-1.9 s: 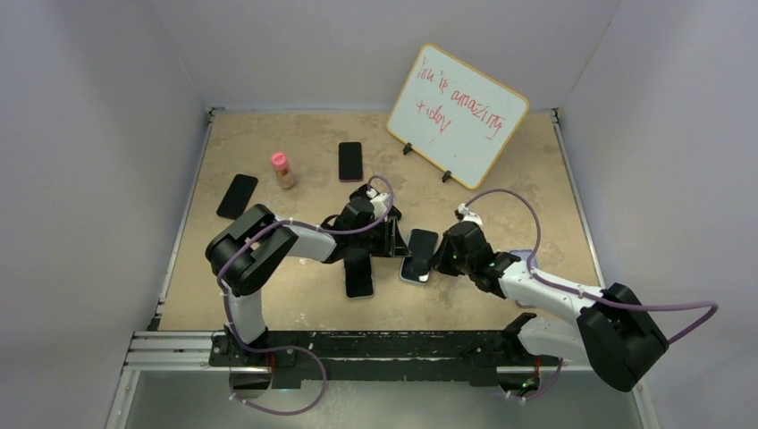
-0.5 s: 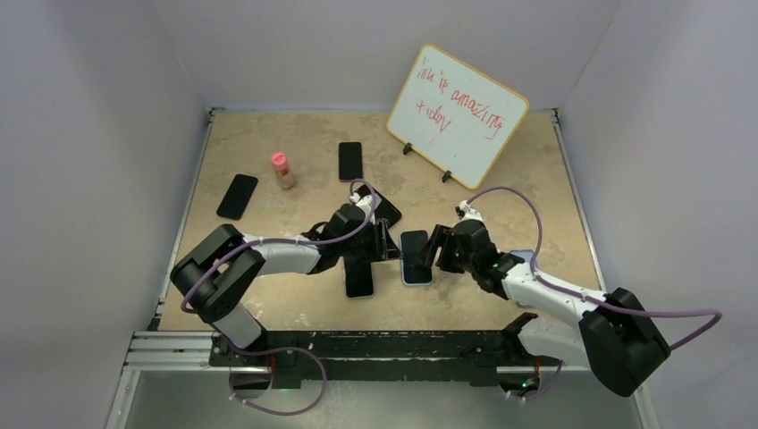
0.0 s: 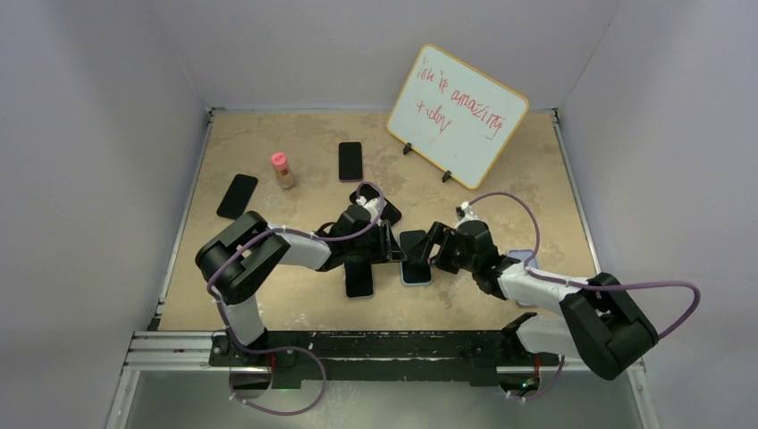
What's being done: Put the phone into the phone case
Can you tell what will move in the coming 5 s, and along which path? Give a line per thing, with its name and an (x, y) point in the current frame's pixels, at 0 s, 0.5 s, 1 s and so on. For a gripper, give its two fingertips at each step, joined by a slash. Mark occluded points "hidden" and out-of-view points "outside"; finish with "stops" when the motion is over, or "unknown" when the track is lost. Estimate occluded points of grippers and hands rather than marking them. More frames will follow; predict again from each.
phone in light blue case: (415, 258) (409, 258) (407, 258) (404, 257) (403, 259) (400, 251) (395, 240) (387, 243) (383, 244) (381, 245) (380, 251)
robot's left gripper: (400, 258)/(406, 257) (395, 259)/(399, 258) (390, 258)/(396, 257) (390, 259)/(397, 259) (390, 261)/(397, 260) (373, 242)/(388, 239) (367, 233)/(381, 231) (382, 238)/(383, 237) (381, 236)/(382, 236) (378, 235)/(379, 235) (379, 243)/(380, 244)
robot's right gripper: (409, 252)/(428, 259) (405, 250)/(419, 261) (403, 250)/(414, 260) (400, 247)/(407, 257) (402, 261)/(402, 261) (401, 258)/(401, 259) (396, 242)/(396, 242) (386, 249)/(386, 249) (388, 259)/(389, 261) (390, 265)/(390, 265) (394, 256)/(398, 254)

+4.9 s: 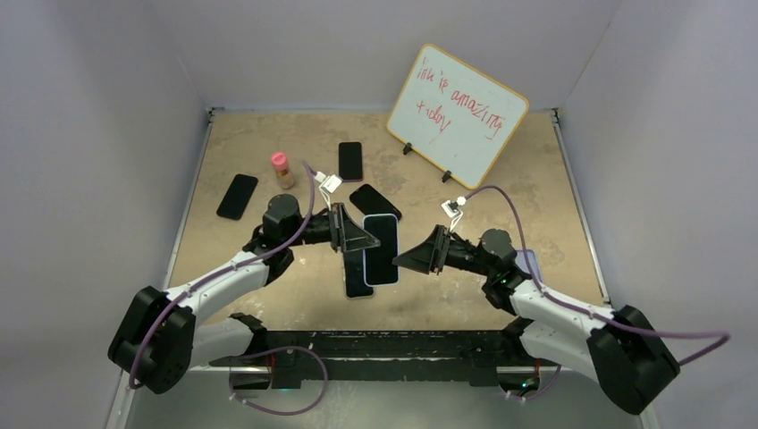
phone in light blue case: (380, 249) (375, 266) (371, 272) (368, 270) (332, 256) (315, 257) (310, 261) stops
robot's left gripper: (379, 241)/(380, 241) (375, 258)/(376, 259) (371, 263)/(372, 264) (368, 261)/(370, 261) (327, 249)/(331, 248) (308, 251)/(314, 248) (292, 255)/(309, 248) (297, 229)/(321, 223) (303, 224)/(326, 222) stops
robot's right gripper: (393, 259)/(397, 258) (389, 247)/(396, 244) (388, 244)/(388, 244) (388, 245)/(392, 245) (391, 242)/(408, 243) (394, 246)/(413, 249) (399, 249)/(420, 255) (438, 242)/(465, 262) (448, 231)/(479, 245) (486, 230)/(513, 248) (494, 240)/(516, 254)

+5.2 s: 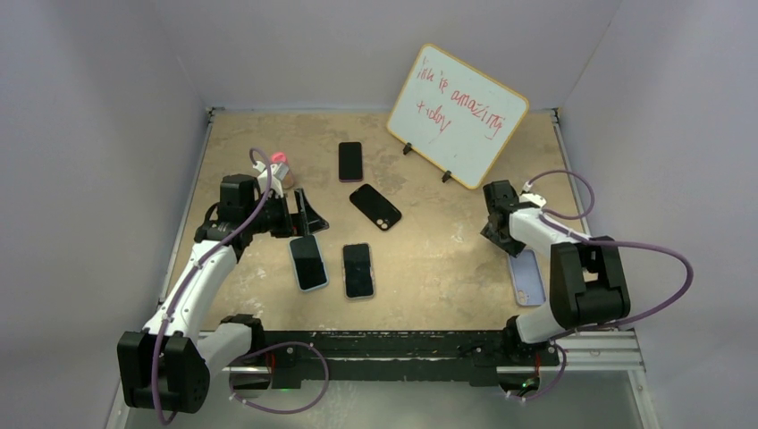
lavender phone case: (526, 277) (506, 274) (445, 271) (429, 257) stops
robot's right gripper: (497, 240)/(514, 251) (484, 248)/(484, 248) (424, 246)/(424, 246) (407, 222)/(413, 229) (383, 182)/(409, 197) (350, 171)/(380, 175) (347, 173)/(376, 171) (339, 169)/(367, 165) (340, 168)/(362, 165) (341, 169)/(362, 167) (340, 163)/(365, 161)

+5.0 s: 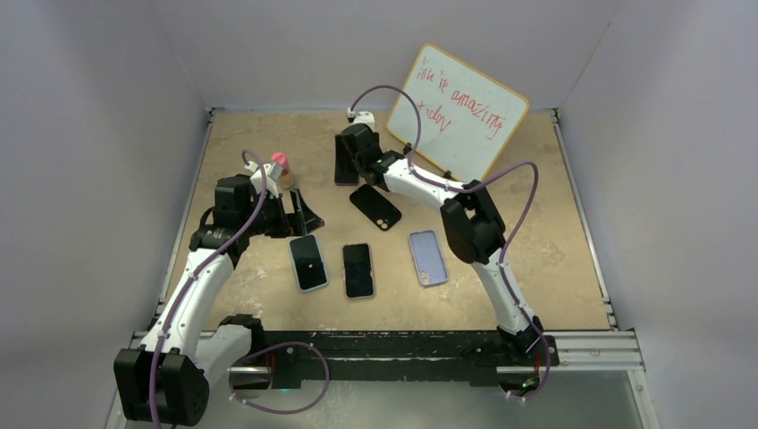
lavender phone case: (429, 257) (429, 257) (429, 257) (429, 257) (429, 257) (429, 257) (440, 276) stops
black phone case: (375, 206) (375, 206) (375, 206) (376, 208) (379, 212) (380, 212) (399, 238) (401, 246) stops
black phone with purple edge: (347, 160) (347, 165) hidden hidden hidden hidden hidden (424, 239) (426, 238) (425, 236) (416, 230)
robot's left gripper: (297, 223)/(323, 222) (295, 221)/(321, 220) (294, 221)/(320, 220) (294, 221)/(320, 219) (294, 221)/(320, 219) (294, 221)/(319, 219) (292, 221)/(318, 219) (292, 222)/(319, 220) (292, 223)/(319, 220) (293, 223)/(320, 221) (315, 232)/(339, 229)
robot's right gripper: (342, 163)/(364, 160) (336, 176)/(365, 173) (335, 174)/(359, 171) (337, 176)/(359, 173) (345, 181)/(367, 177) (367, 197)/(389, 191) (405, 225)/(430, 219) (416, 248)/(440, 243) (411, 243)/(440, 237) (415, 241)/(438, 237) (405, 232)/(428, 231)

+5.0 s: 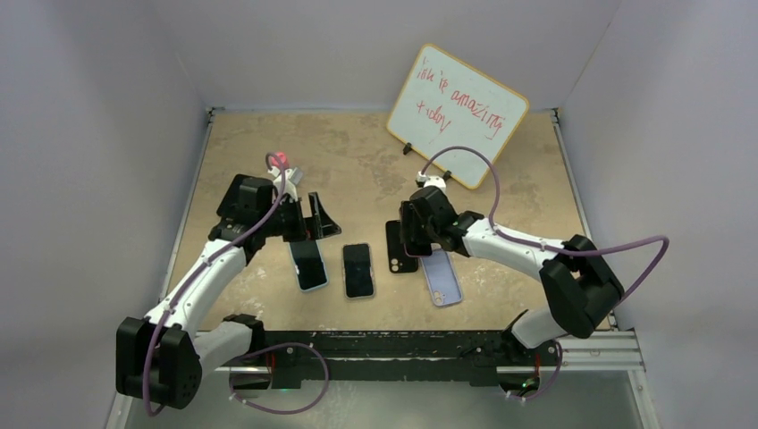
black phone with purple edge: (416, 230) (399, 243) stops
robot's left gripper: (316, 232)/(340, 229) (315, 233)/(338, 230) (313, 234)/(337, 231) (331, 235)/(349, 233) (366, 242)/(379, 240) (379, 250)/(389, 249) (389, 256)/(391, 256) (390, 255)/(392, 255) (386, 244)/(391, 244) stops
robot's right gripper: (403, 233)/(426, 231) (385, 243)/(408, 244) (383, 246)/(412, 247) (395, 241)/(417, 241) (407, 236)/(422, 236) (408, 242)/(420, 242) (406, 246)/(414, 246) (406, 245)/(413, 246) (408, 243)/(416, 245) (403, 240)/(414, 242) (404, 235)/(412, 239)

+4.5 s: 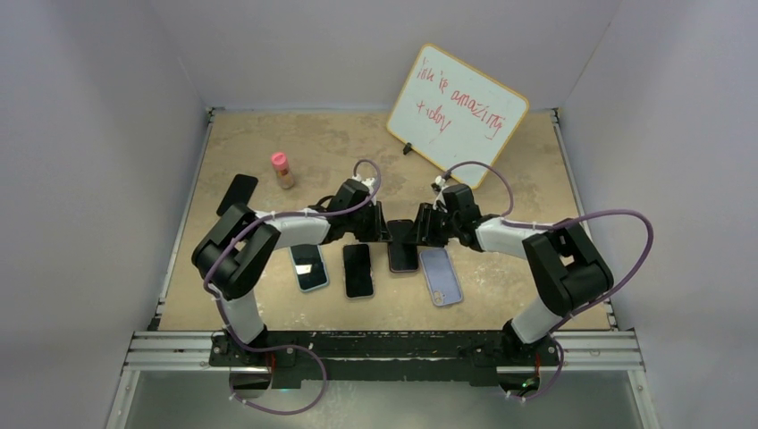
black phone case: (403, 245) (401, 244) (399, 244) (398, 243) (395, 236) (396, 232) (392, 235) (390, 243) (389, 252) (387, 263) (379, 272)
black phone with purple edge: (403, 245) (401, 244) (399, 243) (398, 243) (395, 236) (396, 232) (392, 235) (390, 243) (389, 252) (387, 263) (379, 272)
robot's left gripper: (389, 239)/(392, 239) (387, 238)/(390, 238) (384, 239)/(388, 239) (385, 240)/(391, 240) (363, 216)/(377, 218) (372, 221)/(375, 224) (377, 224)/(378, 224) (376, 232)/(377, 230) (366, 234)/(369, 233) (367, 243)/(370, 243) (369, 254)/(370, 254)
robot's right gripper: (403, 240)/(414, 242) (404, 235)/(411, 239) (396, 229)/(402, 233) (402, 234)/(403, 234) (400, 226)/(400, 226) (402, 220)/(402, 220) (396, 224)/(396, 224) (395, 229)/(397, 232) (395, 240)/(395, 240) (388, 251)/(388, 251) (381, 257)/(382, 258)

